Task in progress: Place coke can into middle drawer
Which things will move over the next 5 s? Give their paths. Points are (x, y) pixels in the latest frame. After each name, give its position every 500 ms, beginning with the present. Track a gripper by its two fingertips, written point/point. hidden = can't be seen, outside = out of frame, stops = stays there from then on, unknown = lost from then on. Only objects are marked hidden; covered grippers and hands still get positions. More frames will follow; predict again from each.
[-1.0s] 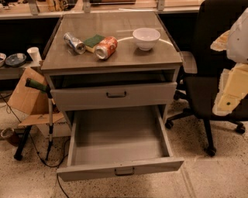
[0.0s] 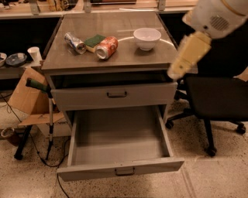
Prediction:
robot gripper with yellow fingers: (173, 76)/(185, 19) (146, 56)/(170, 9) (131, 57)/(153, 13) (107, 57)/(130, 18) (84, 55)/(109, 21) (84, 55)/(108, 22) (86, 55)/(110, 24) (90, 53)/(112, 26) (94, 51)/(114, 27) (97, 53)/(115, 30) (98, 54)/(112, 35)

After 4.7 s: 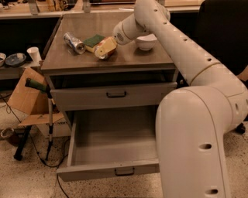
red coke can: (106, 48) (106, 47) (110, 44) (116, 39) (122, 35) (128, 49) (128, 78) (122, 110) (113, 125) (107, 133) (103, 134)
robot gripper with yellow fingers: (98, 54)/(115, 31) (99, 54)/(111, 36) (103, 52)/(114, 35) (109, 49)/(121, 29) (115, 45)/(127, 24) (120, 62)/(133, 39) (120, 90)/(132, 68) (115, 119)/(126, 101) (106, 133)/(116, 117) (99, 140)/(109, 126) (95, 140)/(106, 127)

